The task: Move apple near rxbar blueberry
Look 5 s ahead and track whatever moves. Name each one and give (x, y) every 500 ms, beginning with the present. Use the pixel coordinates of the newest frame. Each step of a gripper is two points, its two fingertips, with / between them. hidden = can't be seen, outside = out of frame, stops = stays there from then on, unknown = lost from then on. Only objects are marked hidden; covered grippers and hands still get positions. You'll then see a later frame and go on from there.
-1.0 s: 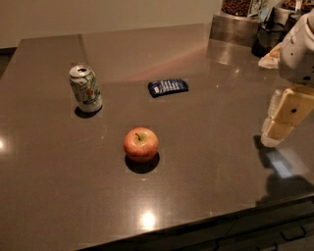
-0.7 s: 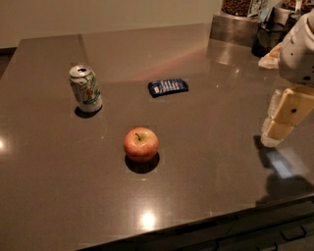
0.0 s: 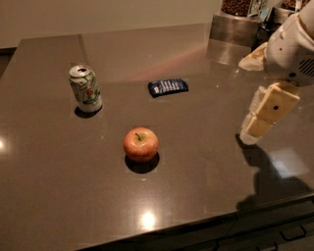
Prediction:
red apple: (141, 145) (141, 145) (141, 145) (141, 145) (141, 145) (141, 145) (145, 139) (156, 127) (172, 104) (180, 99) (183, 96)
robot gripper: (246, 140)/(240, 65) (213, 146)/(213, 73) (175, 159)/(181, 89) (151, 172)/(159, 101) (133, 182)/(144, 110) (130, 177)/(140, 119) (135, 161)/(143, 122) (146, 142)/(153, 113) (161, 117)/(169, 94) (169, 109)/(177, 90) (170, 104)/(180, 87)

